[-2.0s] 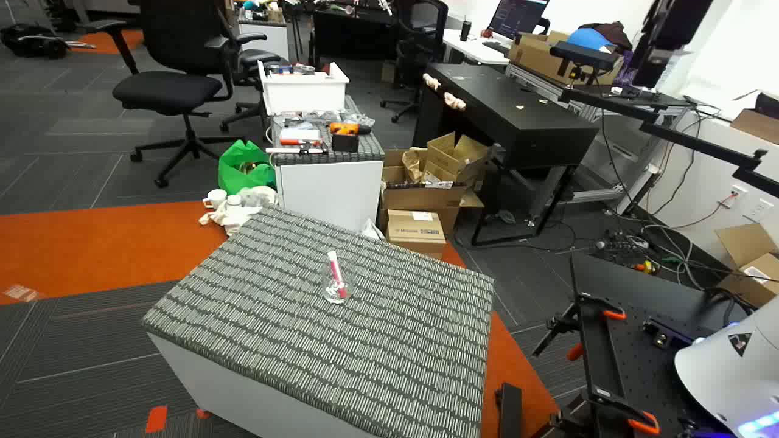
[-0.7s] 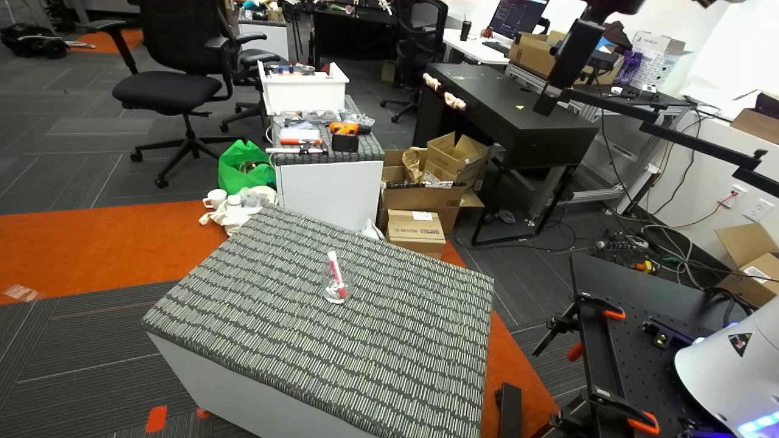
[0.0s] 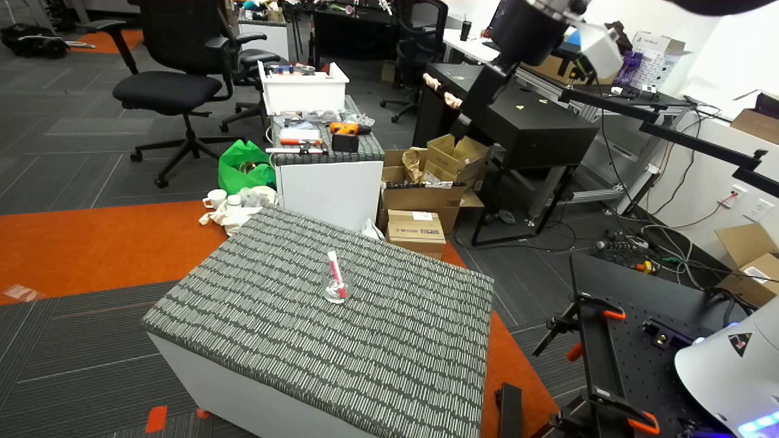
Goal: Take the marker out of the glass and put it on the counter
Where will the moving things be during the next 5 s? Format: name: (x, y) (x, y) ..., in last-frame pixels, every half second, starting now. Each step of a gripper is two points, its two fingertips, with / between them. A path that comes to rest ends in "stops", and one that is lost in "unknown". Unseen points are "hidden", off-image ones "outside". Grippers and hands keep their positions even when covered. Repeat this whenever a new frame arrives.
gripper: (472, 114)/(456, 133) (438, 158)/(419, 178) (422, 173)/(401, 192) (417, 175)/(396, 194) (418, 185)/(396, 203) (402, 212)/(377, 230) (375, 227)/(350, 243) (356, 240)/(339, 250) (355, 248)/(337, 260) (355, 253)/(340, 263) (350, 252)/(334, 262)

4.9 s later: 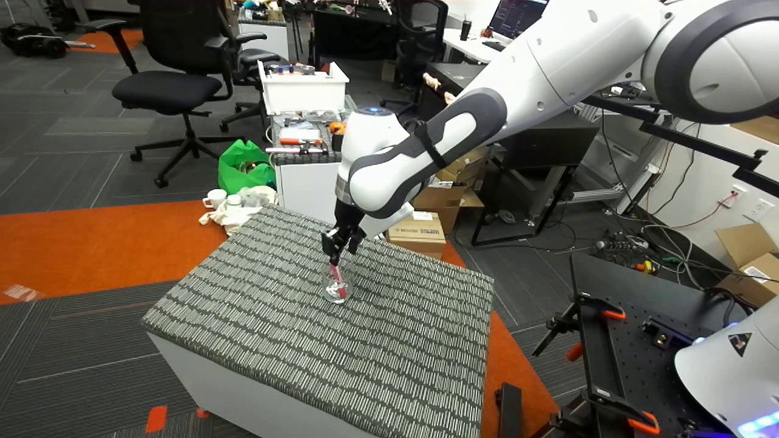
red and white marker: (337, 275) (337, 275) (337, 275) (337, 275) (336, 275) (331, 273) (327, 270) (323, 265) (332, 254) (352, 237) (367, 232)
gripper: (351, 252)/(335, 262) (347, 253)/(330, 263) (344, 253)/(327, 264) (342, 255)/(328, 265) (337, 256)/(329, 262) (333, 256)/(326, 262) (330, 256)/(324, 260) (319, 246)/(313, 250) (331, 234)/(325, 238) (352, 217)/(346, 220) (373, 203)/(367, 205)

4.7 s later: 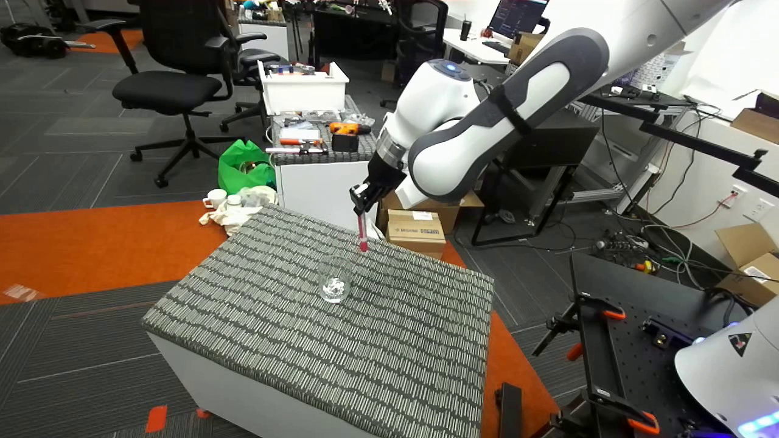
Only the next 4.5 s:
red and white marker: (362, 229) (371, 235) (381, 241) (382, 251) (378, 264) (374, 276) stops
gripper: (363, 208)/(357, 211) (380, 205)/(374, 207) (387, 218)/(381, 219) (382, 231)/(375, 233) (380, 247)/(374, 249) (383, 250)/(369, 253) (386, 239)/(357, 245) (378, 224)/(348, 231) (383, 207)/(356, 217) (389, 192)/(365, 204)

